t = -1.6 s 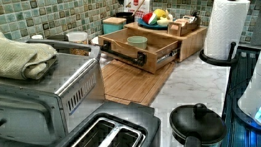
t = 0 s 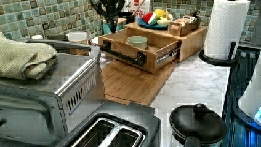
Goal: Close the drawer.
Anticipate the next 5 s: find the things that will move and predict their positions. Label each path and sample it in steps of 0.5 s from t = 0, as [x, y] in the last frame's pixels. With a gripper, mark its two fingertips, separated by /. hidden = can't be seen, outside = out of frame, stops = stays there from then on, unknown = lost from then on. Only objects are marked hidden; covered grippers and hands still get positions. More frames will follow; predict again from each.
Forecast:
wooden drawer with black handle: [139, 48] [139, 48] [139, 48] [139, 48] [139, 48] [139, 48] [139, 48] [142, 47] [148, 44] [156, 40] [163, 37]
small green bowl: [137, 43] [137, 43] [137, 43] [137, 43] [137, 43] [137, 43] [137, 43] [139, 42] [144, 41] hidden hidden
black robot gripper: [113, 33]/[114, 33] [102, 39]/[104, 39] [102, 45]/[103, 45] [106, 53]/[107, 52] [112, 64]/[111, 63] [112, 65]/[110, 64] [110, 62]/[108, 61] [114, 58]/[112, 57] [122, 54]/[120, 53] [132, 49]/[130, 49] [141, 46]/[139, 45]

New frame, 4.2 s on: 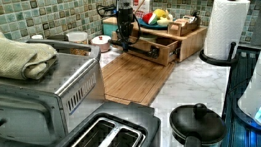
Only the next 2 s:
wooden drawer with black handle: [151, 42] [158, 39] [163, 37] stops
black robot gripper: [126, 52]/[124, 51] [135, 48]/[133, 47] [141, 46]/[139, 45] stops

